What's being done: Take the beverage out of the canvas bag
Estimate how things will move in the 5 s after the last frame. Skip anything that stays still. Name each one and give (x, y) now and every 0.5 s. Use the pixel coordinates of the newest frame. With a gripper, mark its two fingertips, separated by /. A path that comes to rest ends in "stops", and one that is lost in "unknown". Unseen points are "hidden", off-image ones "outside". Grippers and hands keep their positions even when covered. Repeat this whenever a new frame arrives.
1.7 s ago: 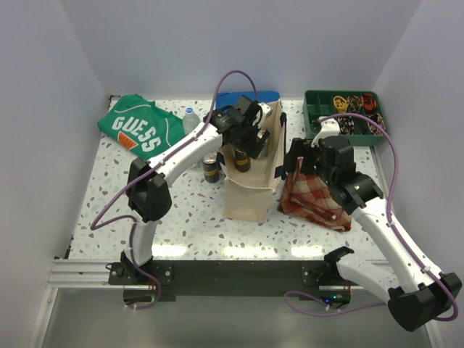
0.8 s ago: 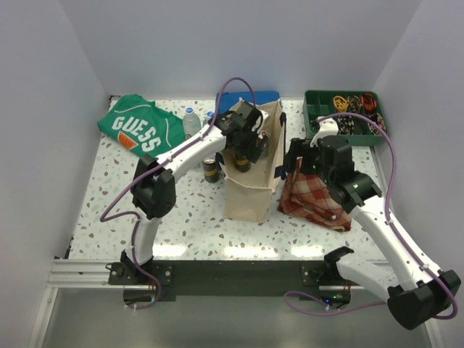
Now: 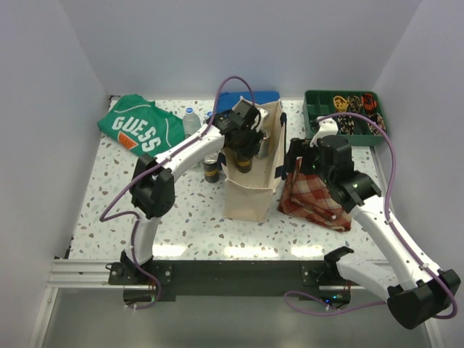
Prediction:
black and yellow can: (244, 158) (243, 160) (243, 159) (242, 155) (244, 152) (244, 151) (246, 148) (248, 144) (246, 137) (234, 129) (213, 122)
robot's left gripper: (240, 150)/(253, 157) (239, 151)/(251, 158) (237, 151)/(250, 159) (236, 145)/(250, 153) (236, 145)/(250, 152) (237, 144)/(251, 152) (237, 140)/(251, 148) (241, 136)/(255, 145) (236, 126)/(250, 135) (224, 124)/(240, 133) (195, 115)/(214, 122)

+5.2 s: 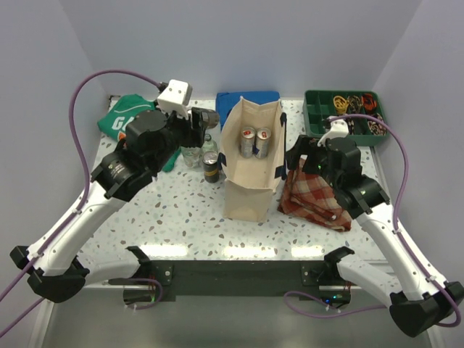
black and yellow can: (204, 119) (192, 130) hidden hidden (190, 165) (192, 165) (194, 166) stops
robot's left gripper: (187, 115)/(207, 121) (177, 130)/(197, 134) (175, 145)/(194, 149) (175, 156)/(193, 160) (181, 161)/(198, 164) (183, 160)/(199, 162) stops

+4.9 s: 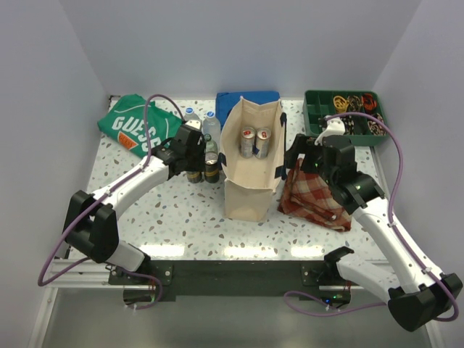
robot's left gripper: (185, 163)/(200, 164) (182, 161)/(202, 162) (180, 159)/(202, 160) (178, 155)/(201, 156) (177, 145)/(200, 146) (189, 136)/(213, 142) (227, 115)/(247, 132) (252, 130)/(269, 147) (249, 129)/(268, 144) (241, 127)/(261, 140) (241, 131)/(260, 143)

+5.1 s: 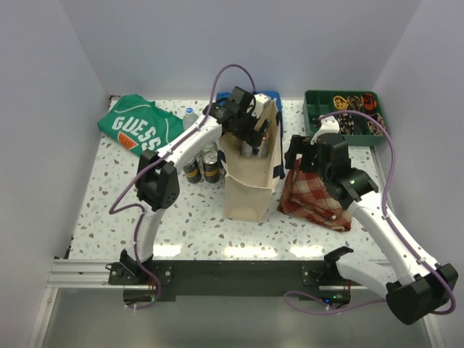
robot's left gripper: (241, 132)/(260, 144) (241, 129)/(260, 141) (241, 128)/(259, 138) (240, 131)/(258, 141) (243, 132)/(255, 138) (243, 132)/(254, 139) (243, 133)/(254, 140) (242, 128)/(253, 135) (241, 124)/(254, 132) (242, 124)/(255, 132) (237, 122)/(250, 131)
robot's right gripper: (286, 155)/(311, 155) (286, 156)/(311, 156) (285, 156)/(311, 156) (286, 155)/(312, 155) (294, 146)/(321, 146) (294, 147)/(321, 147) (293, 147)/(321, 147) (293, 147)/(321, 147) (293, 147)/(320, 147) (291, 148)/(317, 149) (285, 151)/(306, 153)

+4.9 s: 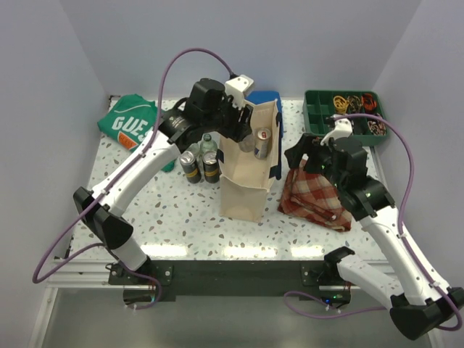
silver and blue can: (244, 136) (230, 136) (215, 136) (202, 139) (199, 162) (197, 181) (203, 181) (208, 181) (210, 184) stops
robot's left gripper: (238, 122)/(251, 131) (228, 116)/(242, 125) (213, 114)/(228, 123) (191, 126)/(208, 134) (188, 155)/(203, 162) (190, 171)/(205, 177) (198, 172)/(212, 178) (202, 172)/(216, 177) (203, 177)/(217, 182) stops
robot's right gripper: (286, 151)/(308, 152) (277, 151)/(293, 153) (275, 151)/(292, 152) (273, 151)/(291, 153) (273, 151)/(291, 153) (274, 151)/(292, 153) stops

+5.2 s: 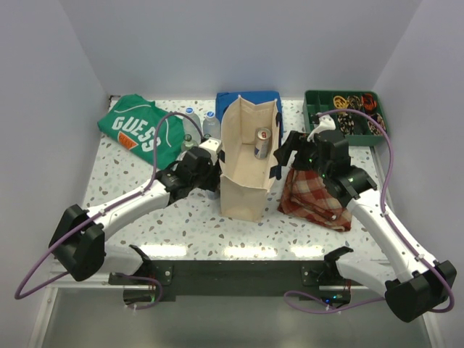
beige canvas bag: (249, 159) (251, 159) (251, 159) (249, 159) (253, 162) (258, 165) stops
robot's left gripper: (204, 175)/(218, 180) (204, 172)/(220, 177) (199, 168)/(216, 174) (196, 150)/(215, 155) (197, 143)/(217, 149) (209, 130)/(229, 138) (240, 125)/(258, 136) (258, 134)/(274, 146) (260, 136)/(276, 147) (262, 137)/(279, 147) (261, 135)/(282, 145)
robot's right gripper: (275, 152)/(295, 154) (275, 152)/(295, 154) (276, 152)/(294, 154) (276, 155)/(284, 156) (281, 156)/(281, 156) (281, 159)/(287, 159) (280, 158)/(299, 158) (290, 153)/(311, 154) (303, 147)/(326, 149) stops

